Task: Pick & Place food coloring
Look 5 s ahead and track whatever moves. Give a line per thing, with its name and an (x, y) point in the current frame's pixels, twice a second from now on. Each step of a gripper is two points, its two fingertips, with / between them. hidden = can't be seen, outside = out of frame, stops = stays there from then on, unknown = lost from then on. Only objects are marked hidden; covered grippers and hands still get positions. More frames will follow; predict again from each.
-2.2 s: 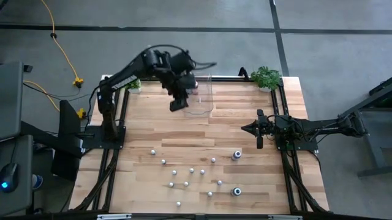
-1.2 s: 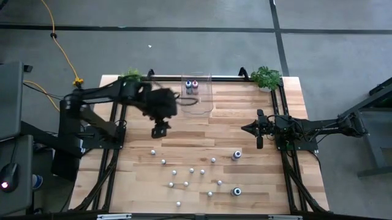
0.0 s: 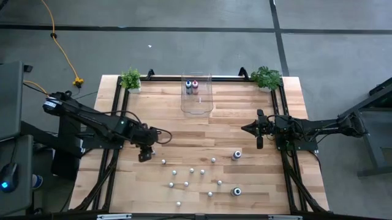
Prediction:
left gripper: (153, 153)/(157, 141) (153, 154)/(157, 142) (153, 155)/(157, 143) (152, 156)/(156, 145) (152, 156)/(156, 146) stops

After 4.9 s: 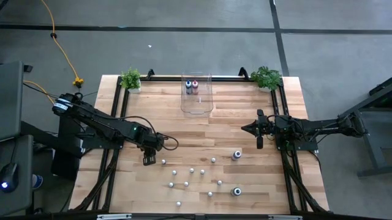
small white-capped food coloring bottle: hidden hidden hidden hidden hidden hidden (175, 124) (184, 103) (189, 96) stops
left gripper: (152, 155)/(155, 149) (152, 155)/(154, 150) (152, 155)/(154, 150) (153, 154)/(155, 149) (157, 151)/(159, 146) (166, 141)/(167, 136) (175, 126)/(176, 122) (183, 105)/(185, 101) (187, 98)/(190, 94) stops

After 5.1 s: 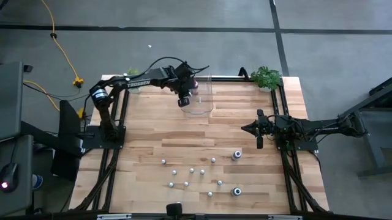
left gripper: (188, 96)/(191, 92) (188, 99)/(191, 96) (189, 101)/(192, 97) (188, 101)/(191, 98) (190, 103)/(194, 99) (190, 107)/(194, 104) (191, 110)/(194, 107) (191, 111)/(194, 108) (191, 111)/(194, 107) (191, 109)/(195, 104) (191, 107)/(196, 102)

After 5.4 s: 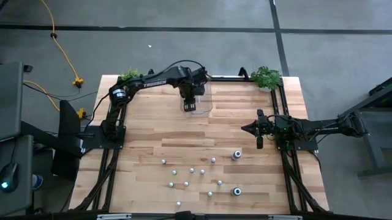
left gripper: (190, 106)/(197, 100) (185, 98)/(191, 91) (172, 94)/(177, 87) (151, 111)/(154, 103) (145, 131)/(147, 121) (152, 149)/(156, 139) (157, 159)/(162, 148) (160, 163)/(166, 153) (161, 165)/(167, 155) stops

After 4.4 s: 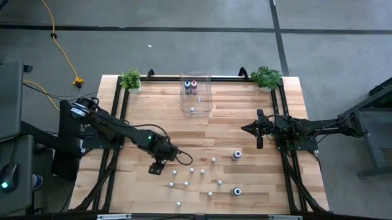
left gripper: (161, 166)/(167, 156) (161, 166)/(167, 158) (161, 165)/(166, 158) (162, 164)/(165, 159) (162, 164)/(165, 159) (163, 164)/(166, 159) (169, 164)/(171, 159) (175, 159)/(177, 154) (183, 135)/(185, 131) (191, 111)/(194, 108) (195, 94)/(198, 91)

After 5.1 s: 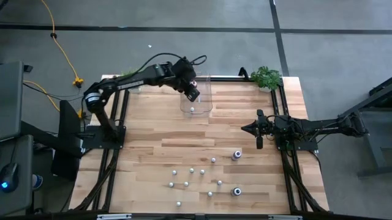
left gripper: (194, 92)/(198, 89) (194, 100)/(198, 97) (195, 107)/(198, 104) (195, 108)/(198, 105) (194, 110)/(198, 107) (194, 111)/(198, 108) (193, 108)/(198, 104) (192, 105)/(198, 100) (190, 104)/(196, 98) (177, 113)/(182, 105) (162, 133)/(165, 123)

